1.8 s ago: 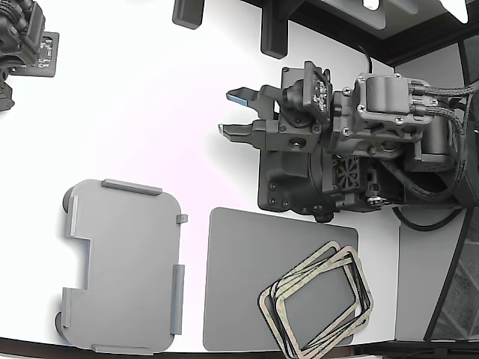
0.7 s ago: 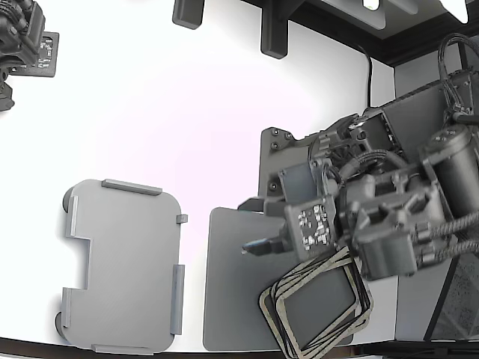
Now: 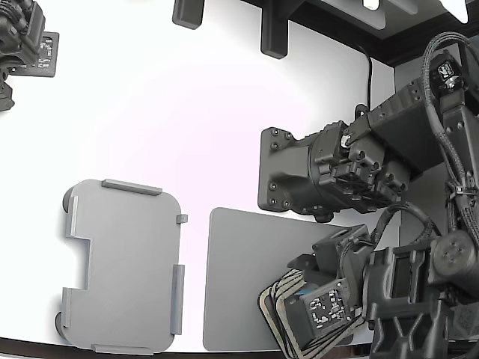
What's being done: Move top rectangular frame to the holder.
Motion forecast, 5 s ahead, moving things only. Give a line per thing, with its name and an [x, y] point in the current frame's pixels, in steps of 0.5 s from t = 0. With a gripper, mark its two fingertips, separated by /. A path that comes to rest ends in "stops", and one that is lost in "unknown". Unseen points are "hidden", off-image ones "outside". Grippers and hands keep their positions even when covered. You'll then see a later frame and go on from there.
beige rectangular frame: [321, 305] [321, 305] [321, 305] [321, 305] [321, 305] [321, 305] [321, 305] [323, 307] [299, 349] [193, 321] [170, 302]
right gripper: [288, 265]/[296, 292] [292, 273]/[301, 298] [295, 279]/[304, 302] [296, 280]/[304, 302] [295, 280]/[301, 298] [294, 280]/[298, 294] [292, 283]/[294, 289] [296, 283]/[298, 289] [283, 298]/[284, 292] [214, 268]/[216, 261] [198, 258]/[199, 252]

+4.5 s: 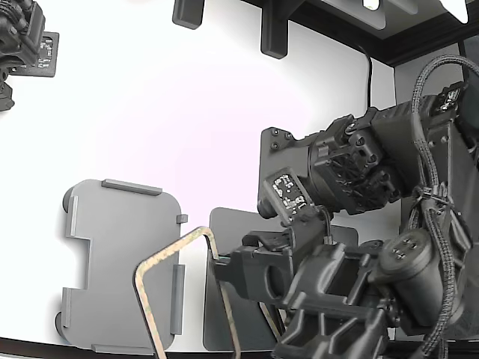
beige rectangular frame: [193, 321] [170, 302] [147, 282] [129, 267] [129, 269] [130, 268] [130, 266] [128, 266] [128, 267] [128, 267] [124, 267]
right gripper: [214, 268]/[216, 261] [198, 258]/[199, 252] [181, 248]/[182, 242] [168, 241]/[169, 235] [167, 245]/[168, 239] [169, 243]/[170, 237] [169, 241]/[170, 235] [165, 242]/[166, 236] [165, 242]/[166, 236] [164, 244]/[165, 236] [167, 236]/[169, 223]

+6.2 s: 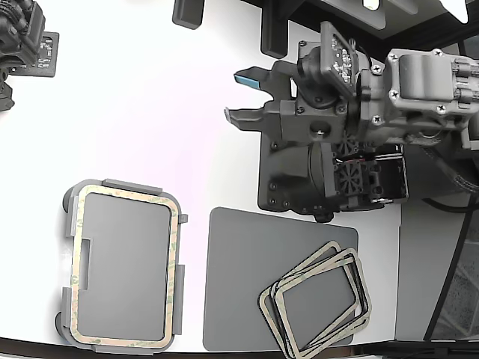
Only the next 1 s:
right gripper: [234, 76]/[225, 111] [232, 84]/[223, 118] [229, 91]/[220, 124]

